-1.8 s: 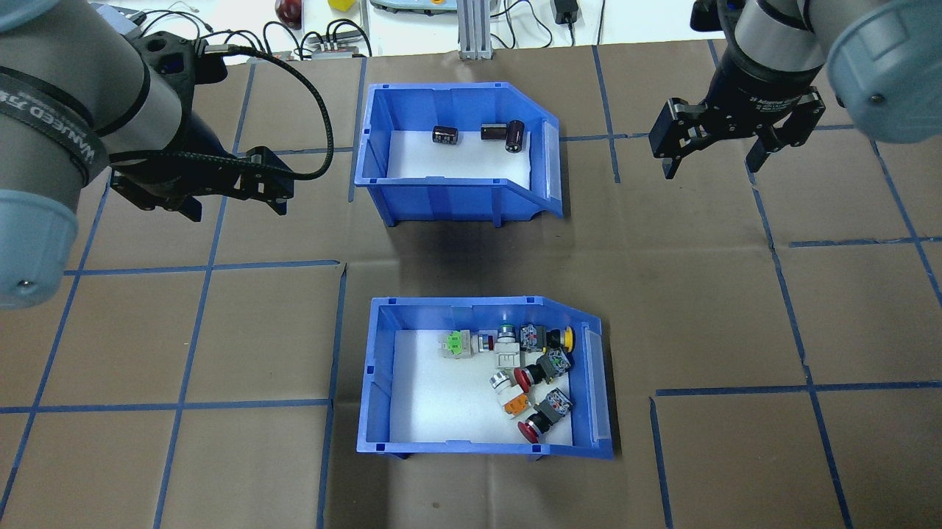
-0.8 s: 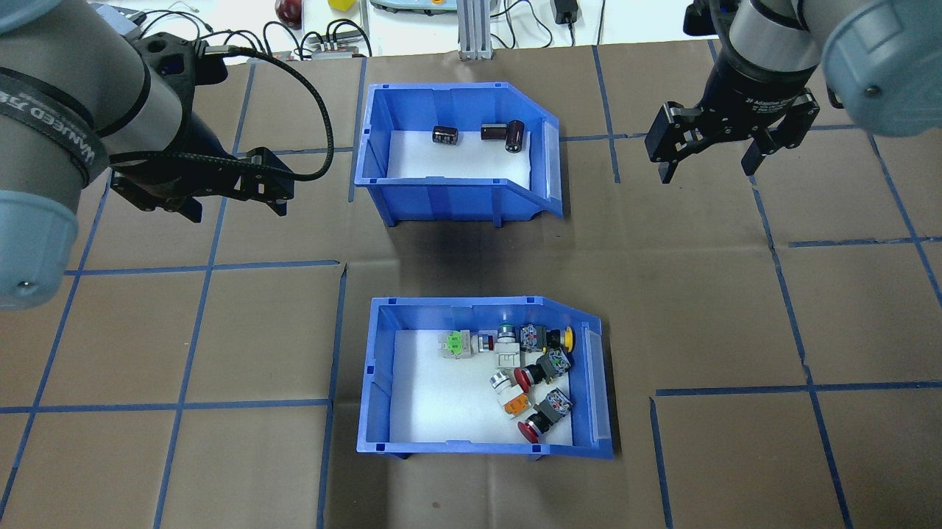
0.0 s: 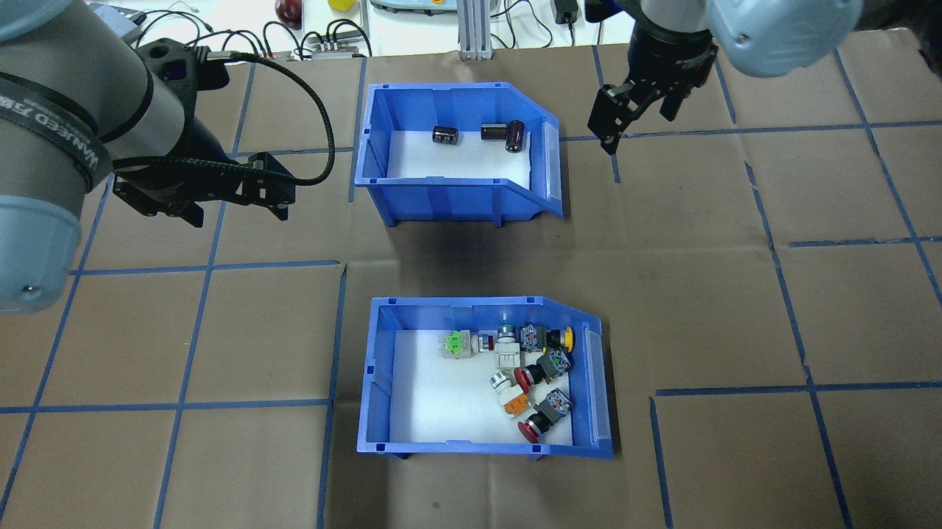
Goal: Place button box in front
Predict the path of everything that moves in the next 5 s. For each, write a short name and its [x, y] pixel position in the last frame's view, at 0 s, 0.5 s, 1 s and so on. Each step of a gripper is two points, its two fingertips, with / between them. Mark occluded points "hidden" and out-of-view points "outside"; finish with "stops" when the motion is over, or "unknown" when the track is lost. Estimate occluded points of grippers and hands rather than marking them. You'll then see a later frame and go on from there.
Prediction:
blue bin with push buttons: [483, 378] [483, 378] [483, 378] [483, 378] [483, 378] [483, 378] [483, 378] [474, 355] [439, 277] [425, 196] [450, 153]
blue bin with black capacitors: [459, 154] [459, 154] [459, 154] [459, 154] [459, 154] [460, 152] [495, 121] [620, 98] [708, 127] [756, 168] [755, 185]
robot's left gripper: [205, 220]/[283, 215] [226, 298]/[300, 279] [287, 384]/[348, 336] [379, 447]/[409, 376] [430, 473]/[449, 399] [461, 499]/[466, 426] [460, 459]/[460, 446] [457, 432]/[457, 432] [422, 364]/[422, 364] [401, 257]/[401, 257] [433, 197]/[433, 197]
robot's right gripper: [607, 149]/[662, 117] [520, 127]/[545, 80] [443, 169]/[454, 120] [423, 209]/[429, 164] [432, 204]/[433, 191] [433, 184]/[433, 180] [471, 146]/[472, 143] [591, 121]/[590, 118] [709, 147]/[708, 144] [755, 207]/[754, 203] [756, 238]/[755, 234]

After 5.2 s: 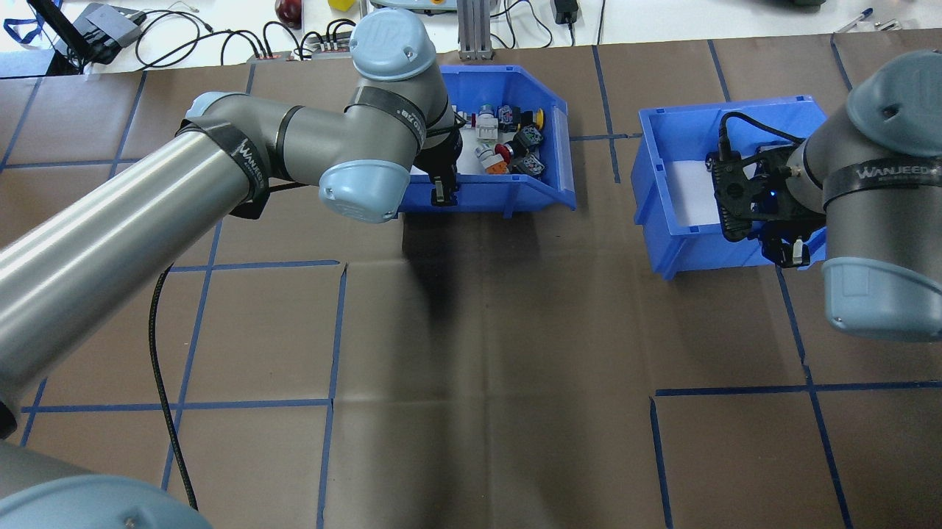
blue bin with push buttons: [465, 141] [485, 151] [487, 159] stops
blue bin with black capacitors: [752, 187] [748, 188] [753, 189] [755, 201] [750, 249] [747, 269] [722, 280] [640, 297] [583, 318] [559, 333] [551, 336]
robot's left gripper: [453, 190]/[453, 190] [470, 198]/[470, 196] [471, 217]/[471, 181] [463, 215]/[464, 171] [396, 202]/[418, 154] [274, 161]/[334, 121] [216, 137]/[287, 135] [185, 139]/[256, 140] [171, 141]/[244, 145] [181, 165]/[254, 169] [184, 168]/[257, 173]
robot's right gripper: [754, 238]/[753, 233] [749, 238]/[749, 233] [754, 238]/[753, 233] [756, 243]/[755, 239] [753, 296]/[752, 291] [752, 326]/[751, 321] [710, 334]/[709, 328] [626, 354]/[626, 349] [561, 380]/[561, 374] [539, 400]/[538, 394] [533, 404]/[532, 398]

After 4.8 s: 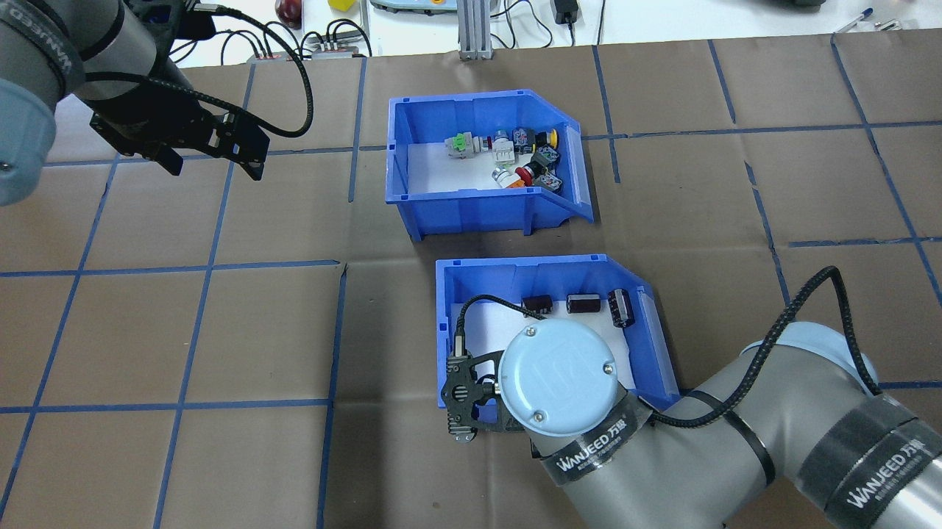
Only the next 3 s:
robot's right gripper: [534, 404]/[534, 398] [530, 411]/[528, 389] [521, 428]/[517, 359] [525, 420]/[522, 345] [569, 343]/[581, 268] [637, 245]/[696, 203] [664, 195]/[743, 190]

